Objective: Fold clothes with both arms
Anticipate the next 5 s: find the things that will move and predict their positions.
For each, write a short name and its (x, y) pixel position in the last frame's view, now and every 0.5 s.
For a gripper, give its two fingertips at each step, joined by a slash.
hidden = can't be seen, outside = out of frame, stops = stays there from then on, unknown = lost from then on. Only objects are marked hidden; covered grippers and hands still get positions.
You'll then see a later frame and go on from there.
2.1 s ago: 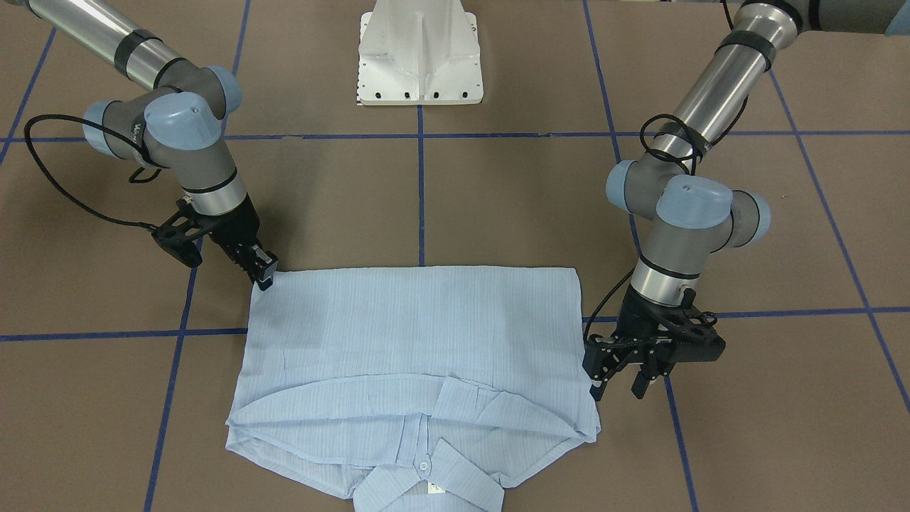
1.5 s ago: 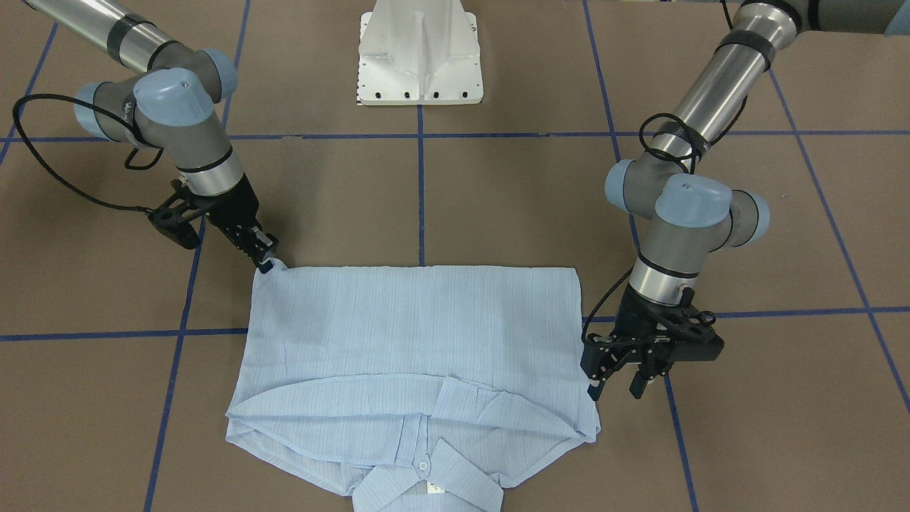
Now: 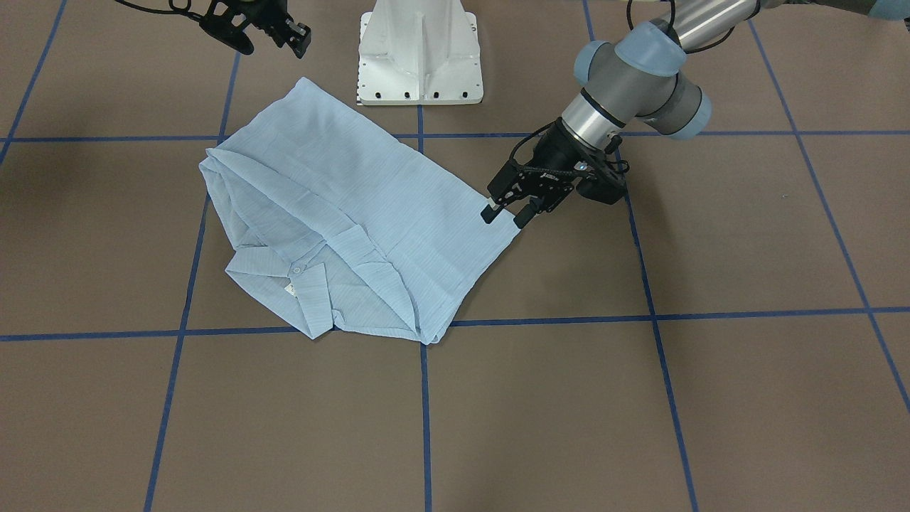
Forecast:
robot's left gripper: (516, 226)/(486, 221) (527, 213)/(499, 216) (516, 208)/(487, 213) (514, 209)/(486, 215) (512, 213)/(490, 218) (521, 232)/(506, 235) (514, 246)/(513, 246) (520, 245)/(510, 247) (529, 238)/(510, 244) (529, 236)/(510, 242) (531, 231)/(509, 238)
robot's right gripper: (302, 56)/(285, 47) (314, 109)/(279, 88) (317, 153)/(283, 130) (318, 161)/(284, 137) (319, 163)/(286, 139) (321, 163)/(287, 139) (330, 165)/(296, 142) (333, 168)/(299, 145) (333, 170)/(299, 147) (331, 177)/(297, 153) (329, 178)/(296, 155)

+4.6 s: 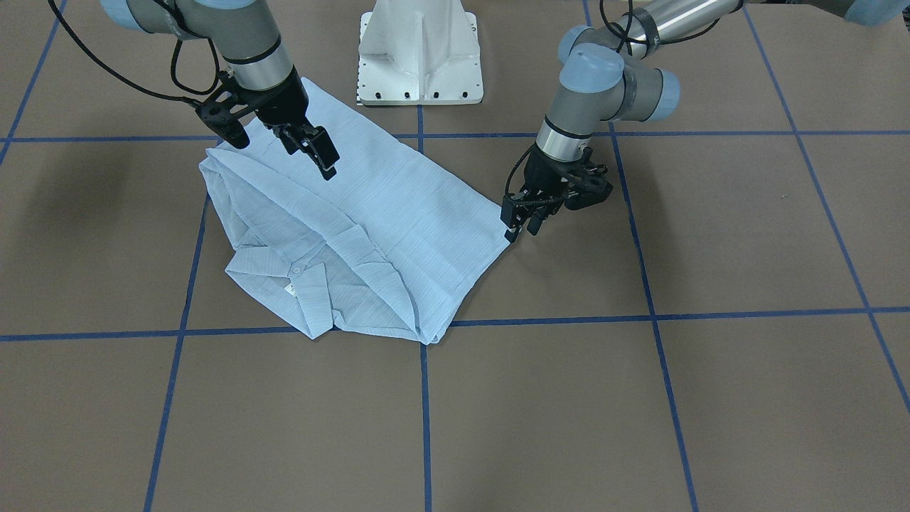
light blue collared shirt: (353, 222) (353, 222) (353, 222) (364, 233) (376, 244) (389, 259) (402, 277) (416, 294) stops
robot's left gripper: (529, 235)/(510, 241) (530, 229)/(509, 237) (523, 224)/(506, 231) (512, 226)/(511, 227) (536, 272)/(536, 272) (541, 388)/(541, 389) (556, 409)/(533, 416) (565, 360)/(519, 362) (602, 308)/(554, 300) (617, 296)/(568, 286) (619, 297)/(571, 289)
robot's right gripper: (330, 177)/(297, 154) (329, 179)/(296, 155) (328, 180)/(295, 157) (329, 181)/(295, 158) (328, 185)/(295, 162) (329, 190)/(294, 168) (343, 188)/(308, 168) (353, 194)/(313, 180) (355, 177)/(306, 177) (358, 152)/(313, 164) (373, 160)/(331, 175)

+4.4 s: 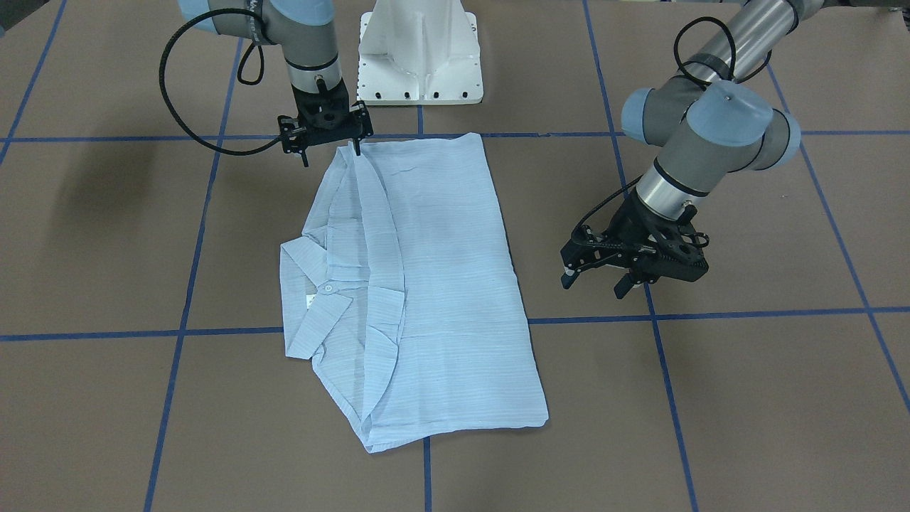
robot's left gripper: (614, 296)/(565, 286) (620, 297)/(571, 289) (617, 295)/(569, 288) (612, 292)/(564, 285) (607, 289)/(560, 283) (600, 284)/(553, 279) (598, 284)/(551, 278) (597, 283)/(550, 277) (595, 283)/(548, 277) (583, 280)/(537, 274) (580, 279)/(534, 273)
robot's right gripper: (356, 156)/(309, 166) (372, 156)/(329, 171) (372, 165)/(331, 179) (376, 166)/(335, 180) (360, 176)/(318, 190) (294, 187)/(249, 202) (299, 184)/(251, 194) (357, 177)/(315, 166) (368, 170)/(344, 150) (365, 163)/(345, 144) (358, 162)/(340, 144)

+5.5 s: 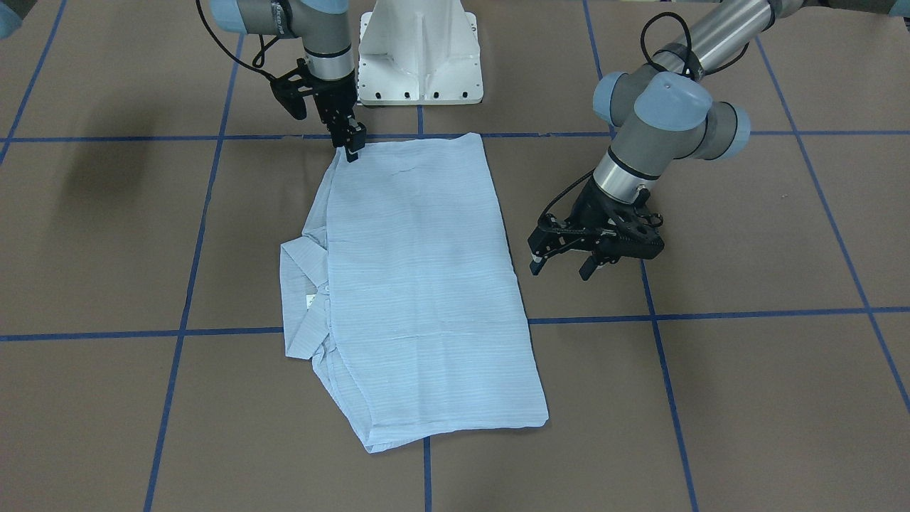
light blue collared shirt: (417, 294) (417, 294) (417, 294) (415, 289) (415, 289) (415, 289) (415, 288) (415, 285) (415, 282) (411, 251) (411, 254)
robot's left gripper: (580, 278)/(534, 273) (576, 276)/(531, 271) (532, 232)/(493, 234) (503, 160)/(472, 166) (496, 144)/(469, 150) (494, 143)/(470, 149) (491, 138)/(467, 144) (484, 139)/(470, 143) (474, 128)/(474, 128) (471, 88)/(471, 88) (479, 78)/(478, 78)
robot's right gripper: (353, 161)/(340, 148) (348, 154)/(347, 153) (352, 145)/(352, 145) (354, 140)/(354, 139) (354, 138)/(354, 138) (354, 138)/(354, 138) (354, 138)/(354, 138) (354, 137)/(354, 137) (355, 136)/(354, 136) (353, 97)/(352, 97) (346, 102)/(346, 102)

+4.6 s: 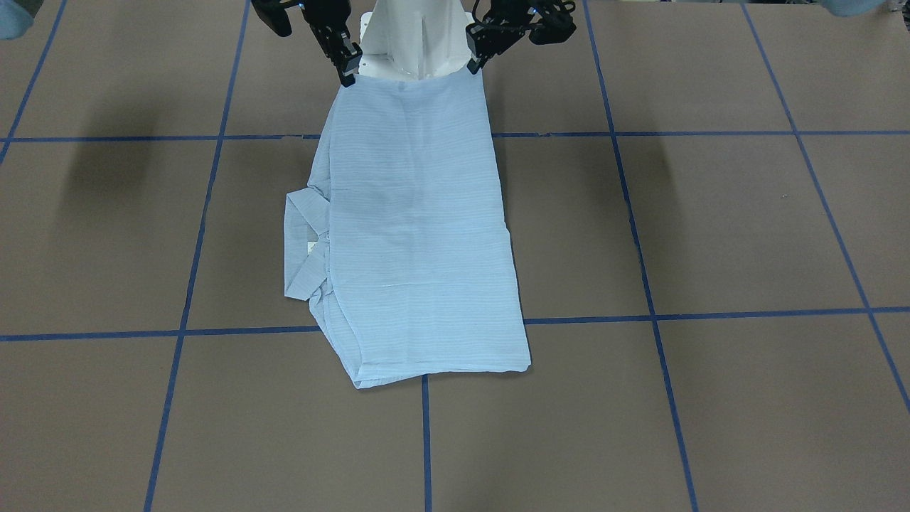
light blue collared shirt: (409, 240) (411, 259) (413, 275) (415, 287) (415, 293) stops
robot's left gripper: (472, 72)/(471, 72) (481, 102)/(480, 102) (482, 208)/(482, 208) (499, 295)/(499, 295) (519, 342)/(519, 342) (524, 350)/(524, 350) (538, 352)/(520, 356) (571, 354)/(527, 359) (634, 317)/(588, 307) (757, 282)/(707, 262) outside/(875, 263)
robot's right gripper: (349, 87)/(349, 86) (350, 126)/(350, 126) (358, 235)/(358, 235) (362, 325)/(362, 325) (348, 362)/(348, 362) (361, 370)/(361, 370) (372, 380)/(355, 366) (350, 395)/(304, 369) (221, 408)/(165, 395) (45, 420)/outside outside

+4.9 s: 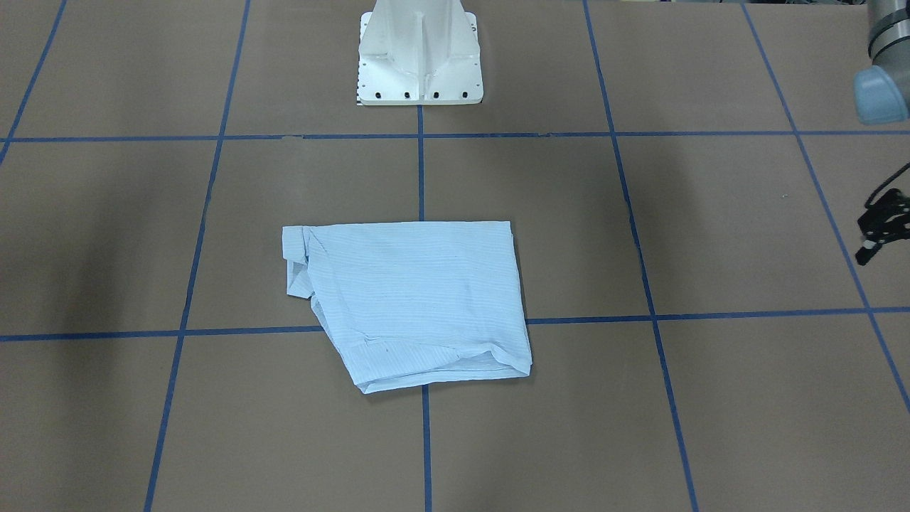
robot's left gripper: outside/(855, 263) outside/(905, 260) outside/(891, 249) outside/(887, 244) outside/(882, 238) outside/(876, 210) outside/(874, 202) outside/(873, 204) outside/(873, 204) outside/(899, 207) outside

